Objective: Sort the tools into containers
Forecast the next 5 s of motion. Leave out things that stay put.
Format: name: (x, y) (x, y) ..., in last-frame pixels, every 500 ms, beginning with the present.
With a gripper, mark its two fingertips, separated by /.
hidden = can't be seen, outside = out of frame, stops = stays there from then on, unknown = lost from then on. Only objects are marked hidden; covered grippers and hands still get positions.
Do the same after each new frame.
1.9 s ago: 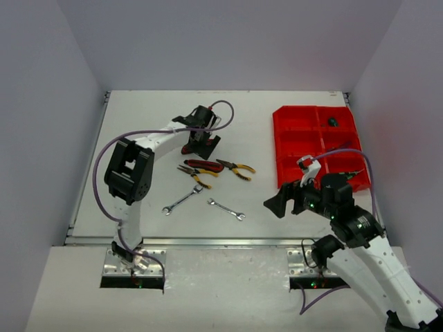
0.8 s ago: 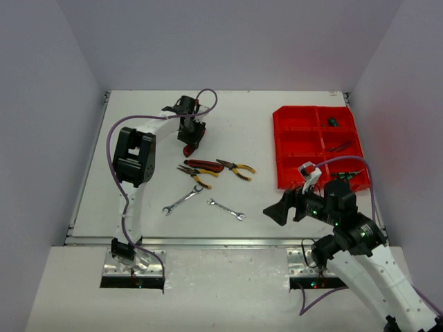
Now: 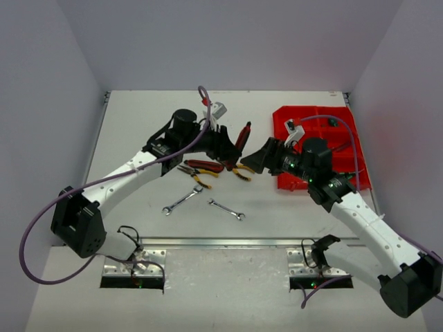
red and black utility knife: (239, 146) (239, 157) (242, 162) (242, 164) (275, 138) (294, 121) (302, 115) (298, 117) stops
robot's left gripper: (234, 148)/(238, 151) (238, 162)/(242, 164) (242, 165)/(246, 167) (242, 167)/(246, 170) (194, 153)/(218, 159) (179, 176)/(202, 185) (178, 174)/(201, 181) (183, 169)/(208, 167) (192, 156)/(209, 140) (185, 163)/(194, 153) (190, 166)/(197, 159)
robot's right gripper: (242, 160)/(256, 161) (243, 147)/(252, 149) (245, 148)/(253, 149) (241, 154)/(243, 154) (279, 127)/(281, 128) (305, 98)/(307, 100) (303, 102)/(315, 111) (303, 87)/(323, 101) (272, 169)/(291, 175) (277, 175)/(297, 180) (278, 178)/(297, 183)

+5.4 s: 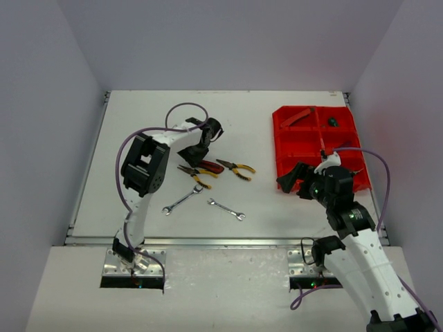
red and black utility knife: (206, 165) (205, 160) (229, 166) (246, 175) (247, 176) (273, 147) (301, 120) (304, 119) stops
robot's left gripper: (192, 166)/(197, 161) (191, 162)/(195, 157) (218, 144)/(223, 142) (244, 161)/(249, 162) (243, 161)/(248, 161) (185, 141)/(211, 136) (159, 166)/(186, 166) (164, 173)/(189, 176) (161, 172)/(187, 174) (150, 171)/(176, 170) (149, 171)/(175, 170)
robot's right gripper: (278, 179)/(298, 184) (273, 180)/(291, 183) (254, 182)/(264, 180) (241, 177)/(248, 174) (237, 178)/(239, 177) (251, 162)/(253, 162) (301, 107)/(302, 109) (305, 107)/(307, 109) (292, 100)/(307, 115) (238, 119)/(258, 115) (238, 174)/(245, 169)

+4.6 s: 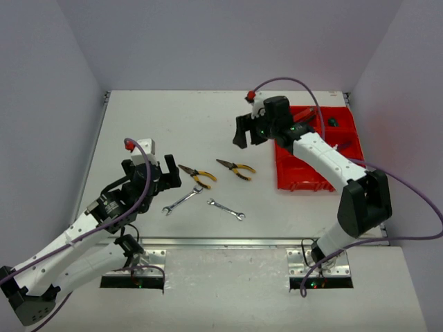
yellow-handled pliers: (237, 169) (237, 169) (237, 168) (239, 164) hidden hidden hidden hidden hidden (300, 147) (300, 147)
robot's left gripper: (149, 171)/(176, 170) (149, 171)/(175, 170) (150, 172)/(177, 171) (149, 171)/(175, 170) (148, 170)/(175, 169) (149, 169)/(175, 169) (149, 169)/(175, 169) (148, 169)/(174, 168) (146, 168)/(172, 167) (133, 170)/(159, 164) (137, 170)/(164, 165)
robot's right gripper: (235, 140)/(251, 134) (237, 177)/(242, 172) (238, 176)/(240, 173) (241, 171)/(241, 170) (277, 137)/(277, 137) (316, 138)/(316, 138) (315, 147)/(316, 147) (302, 148)/(315, 128) (245, 138)/(265, 122) (203, 179)/(209, 174) (205, 174)/(210, 169)

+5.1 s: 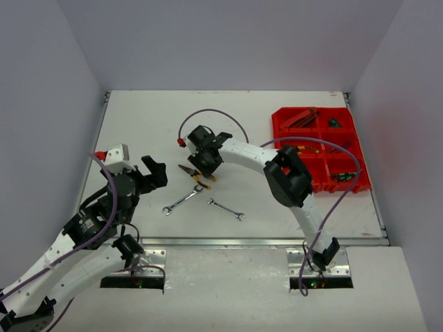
yellow-handled pliers: (198, 176) (202, 172) (238, 149) (300, 148) hidden (302, 147) stops
smaller silver wrench: (226, 210) (226, 210) (226, 210) (226, 210) (226, 210) (226, 210) (226, 210) (226, 210) (226, 210) (227, 210) (236, 212)
robot's right gripper: (205, 176)/(209, 171) (209, 176)/(209, 176) (255, 140)/(255, 140) (315, 132)/(315, 132) (319, 143)/(320, 143) (315, 146)/(323, 124) (254, 117)/(275, 103) (229, 209)/(243, 194) (223, 210)/(229, 202) (222, 210)/(222, 210) (231, 212)/(231, 212)

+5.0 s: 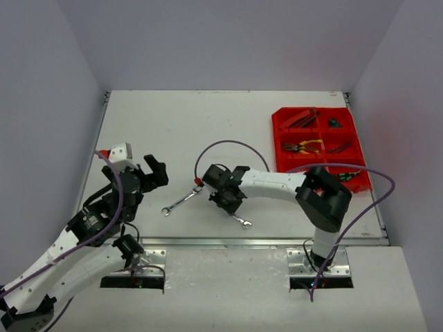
smaller silver wrench: (233, 215) (272, 163) (306, 153) (302, 171) (300, 180) hidden hidden hidden hidden hidden (300, 180)
larger silver wrench: (181, 201) (181, 201) (181, 201) (181, 201) (181, 201) (181, 201) (181, 201) (187, 203) (191, 203) (210, 202) (226, 201)
robot's left gripper: (137, 170)/(164, 165) (137, 170)/(164, 165) (137, 170)/(164, 165) (139, 170)/(165, 166) (160, 172)/(186, 171) (170, 187)/(192, 192) (177, 199)/(194, 204) (188, 203)/(189, 203) (193, 202)/(194, 203) (211, 198)/(212, 198) (228, 198)/(229, 198)
robot's right gripper: (231, 213)/(231, 213) (264, 162)/(264, 162) (311, 152)/(311, 152) (305, 161)/(314, 171) (284, 143)/(303, 152) (264, 183)/(277, 181) (264, 187)/(276, 182) (264, 189)/(277, 183) (263, 187)/(275, 183) (251, 189)/(261, 189) (238, 189)/(246, 191)

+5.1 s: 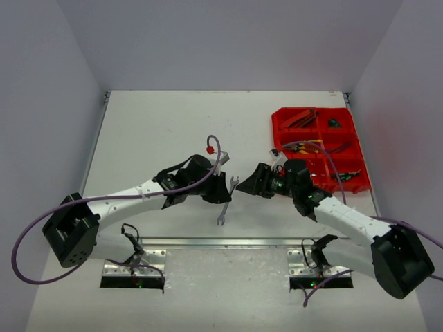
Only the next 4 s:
larger silver wrench: (228, 201) (230, 203) (233, 201) (290, 170) (309, 165) (307, 172) stops
robot's left gripper: (229, 198)/(230, 199) (233, 200)/(234, 200) (217, 190)/(235, 199) (173, 168)/(198, 175) (169, 175)/(193, 182) (166, 175)/(191, 180) (134, 169)/(161, 164) (118, 171)/(145, 162) (116, 172)/(142, 162)
robot's right gripper: (236, 188)/(245, 190) (232, 189)/(235, 190) (236, 185)/(237, 185) (304, 150)/(304, 150) (318, 155)/(319, 155) (310, 147)/(327, 162) (302, 140)/(326, 146) (309, 174)/(337, 171) (314, 184)/(343, 181)

